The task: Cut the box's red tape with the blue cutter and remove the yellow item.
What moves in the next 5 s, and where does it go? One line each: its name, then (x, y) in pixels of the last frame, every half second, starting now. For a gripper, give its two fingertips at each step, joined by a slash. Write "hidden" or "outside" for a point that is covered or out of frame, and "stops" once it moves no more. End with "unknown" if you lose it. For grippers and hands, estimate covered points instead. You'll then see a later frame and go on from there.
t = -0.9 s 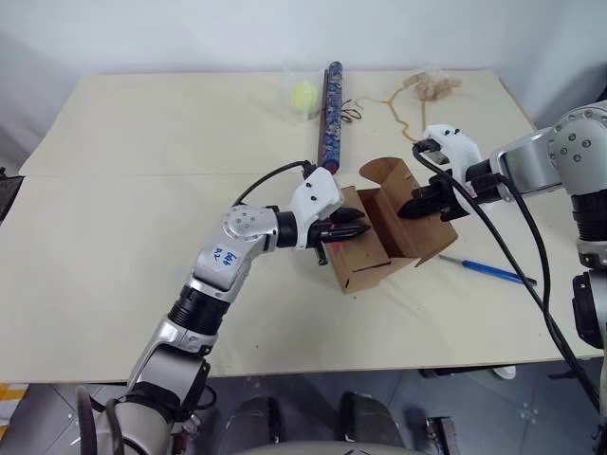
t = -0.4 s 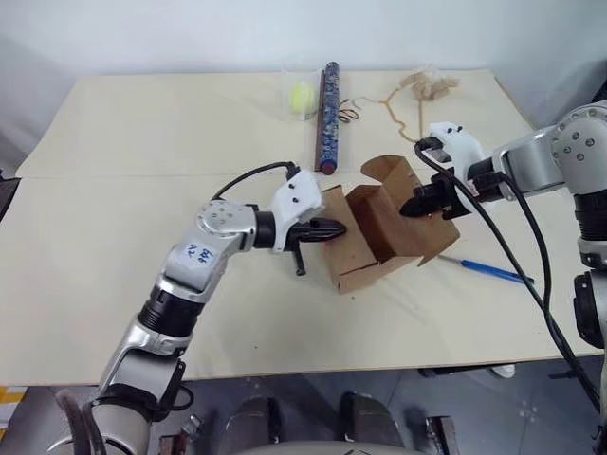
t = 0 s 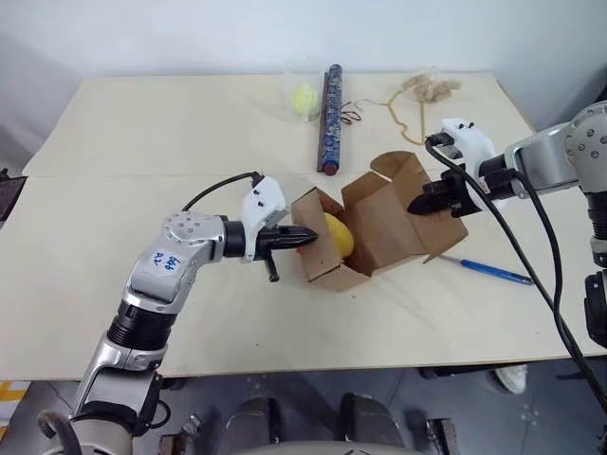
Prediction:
brown cardboard box: (376, 226) (367, 231) (365, 232) (364, 231) (365, 231) (367, 230) (370, 230) (381, 230) (366, 234) (353, 237) (350, 237)
yellow plush toy: (332, 238) (321, 243) (316, 249) (314, 250) (315, 250) (317, 250) (319, 250) (331, 246) (314, 175) (210, 216) (159, 273)
left gripper: (316, 233)/(318, 237) (296, 243)/(299, 246) (279, 247)/(290, 261) (234, 247)/(253, 274) (178, 251)/(200, 283) (220, 236)/(238, 273) (331, 217)/(340, 252) (334, 230)/(340, 246) (309, 163)/(315, 169) (203, 202)/(210, 209) (116, 250)/(136, 263)
right gripper: (409, 207)/(408, 211) (403, 218)/(402, 222) (389, 224)/(388, 229) (443, 184)/(422, 199) (446, 188)/(430, 228) (443, 201)/(433, 258) (455, 209)/(440, 264) (462, 217)/(441, 270) (450, 205)/(428, 257) (402, 216)/(390, 272) (384, 222)/(375, 277)

